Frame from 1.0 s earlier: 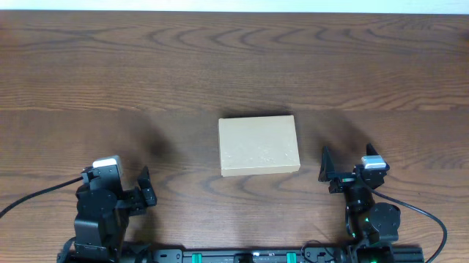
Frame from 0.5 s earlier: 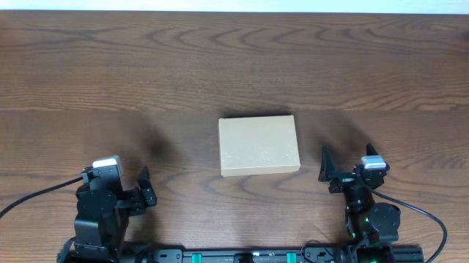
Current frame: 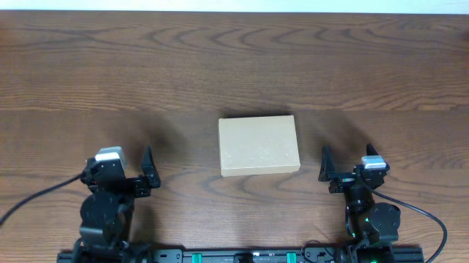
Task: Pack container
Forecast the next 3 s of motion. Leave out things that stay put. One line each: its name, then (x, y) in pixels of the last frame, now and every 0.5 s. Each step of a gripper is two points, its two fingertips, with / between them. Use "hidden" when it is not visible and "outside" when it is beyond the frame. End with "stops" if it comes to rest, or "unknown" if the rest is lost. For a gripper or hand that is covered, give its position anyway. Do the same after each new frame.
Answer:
robot's left gripper: (108, 153)/(148, 148) (108, 155)/(147, 150) (116, 156)/(154, 153) (116, 155)/(155, 153) (119, 154)/(158, 155) stops

